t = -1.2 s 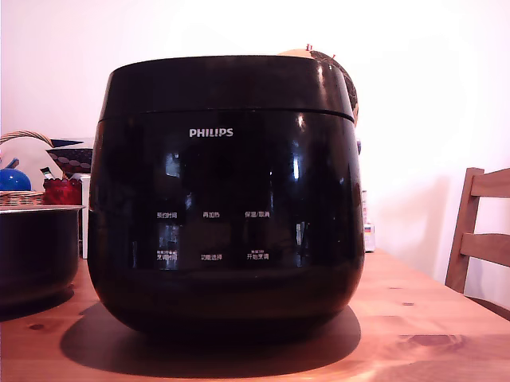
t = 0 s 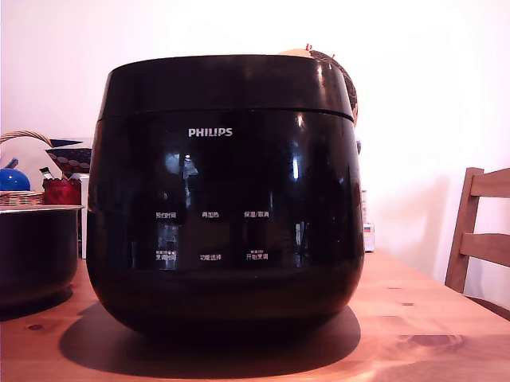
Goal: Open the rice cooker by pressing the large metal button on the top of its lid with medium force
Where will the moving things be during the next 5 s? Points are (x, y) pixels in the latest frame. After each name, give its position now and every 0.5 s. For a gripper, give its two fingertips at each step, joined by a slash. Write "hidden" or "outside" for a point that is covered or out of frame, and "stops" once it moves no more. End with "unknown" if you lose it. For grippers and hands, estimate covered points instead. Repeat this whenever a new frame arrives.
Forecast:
black rice cooker lid: (227, 88) (227, 88) (227, 88) (227, 88) (227, 88) (227, 88) (227, 88) (227, 88) (227, 81) (228, 65) (230, 49)
black robot gripper: outside outside outside (229, 50)/(228, 47) (234, 58)/(232, 55) (235, 66)/(232, 63) (239, 68)/(236, 64) (240, 68)/(238, 65) (219, 58)/(217, 54) (165, 31)/(163, 27) (108, 11)/(108, 5)

